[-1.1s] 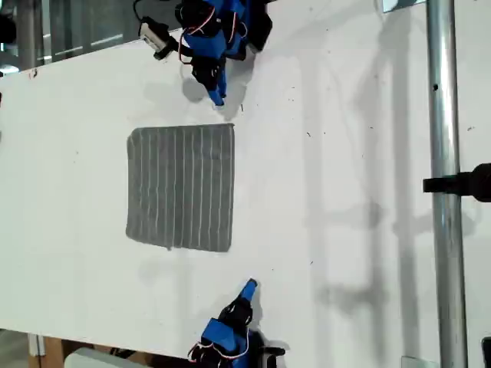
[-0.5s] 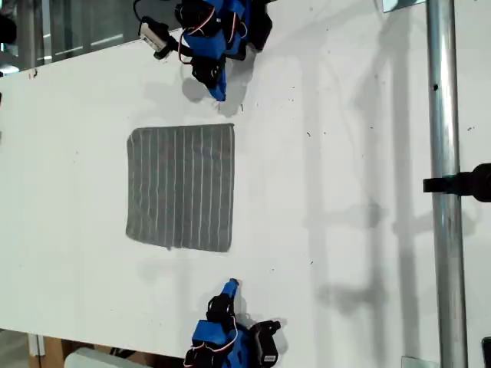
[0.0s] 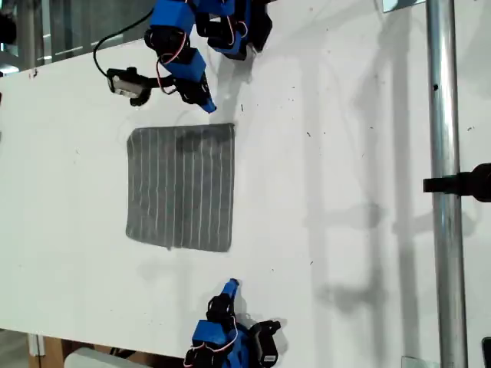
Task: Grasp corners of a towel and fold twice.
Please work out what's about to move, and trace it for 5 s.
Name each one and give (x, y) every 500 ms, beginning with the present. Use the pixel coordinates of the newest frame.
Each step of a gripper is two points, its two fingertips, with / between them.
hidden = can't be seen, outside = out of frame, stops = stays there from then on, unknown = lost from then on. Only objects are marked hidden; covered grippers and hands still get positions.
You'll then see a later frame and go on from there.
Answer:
gray striped towel: (181, 187) (181, 187) (181, 187) (181, 186) (181, 184) (181, 184) (181, 184) (181, 184) (180, 184) (196, 178) (191, 176)
robot's left gripper: (235, 278)/(235, 278) (235, 278)/(235, 278) (235, 278)/(235, 278) (235, 278)/(235, 278) (232, 280)/(232, 280) (210, 252)/(202, 263) (208, 239)/(195, 253) (222, 232)/(213, 245) (227, 232)/(226, 234) (234, 235)/(233, 236) (200, 228)/(200, 228)
robot's right gripper: (210, 110)/(210, 110) (217, 120)/(205, 101) (221, 124)/(211, 107) (220, 124)/(220, 124) (224, 126)/(224, 126) (224, 127)/(224, 127) (224, 128)/(224, 127) (224, 128)/(224, 127) (223, 128)/(223, 128) (239, 124)/(238, 123) (196, 120)/(196, 120)

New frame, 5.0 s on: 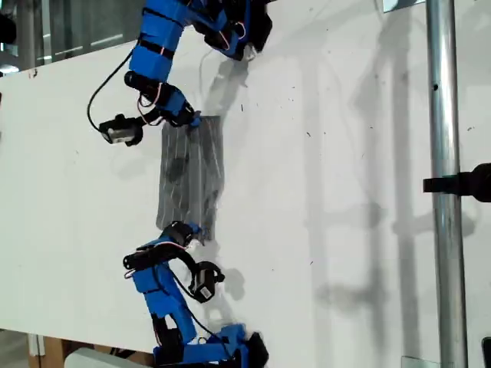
gray striped towel: (191, 176) (186, 176) (182, 176) (178, 175) (180, 171) (180, 171) (181, 169) (185, 160) (192, 150) (200, 157) (197, 163)
robot's left gripper: (200, 228)/(200, 228) (149, 226)/(149, 226) (168, 227)/(167, 227) (186, 231)/(183, 237) (177, 251)/(171, 268) (203, 267)/(197, 284) (223, 276)/(220, 281) (231, 274)/(228, 279) (233, 274)/(230, 279) (235, 275)/(232, 279) (237, 275)/(234, 279)
robot's right gripper: (196, 120)/(196, 120) (136, 115)/(136, 115) (171, 117)/(171, 117) (191, 114)/(191, 113) (180, 101)/(178, 90) (183, 93)/(186, 67) (186, 104)/(194, 78) (184, 130)/(188, 117) (193, 95)/(193, 94) (183, 148)/(183, 147) (167, 175)/(170, 164)

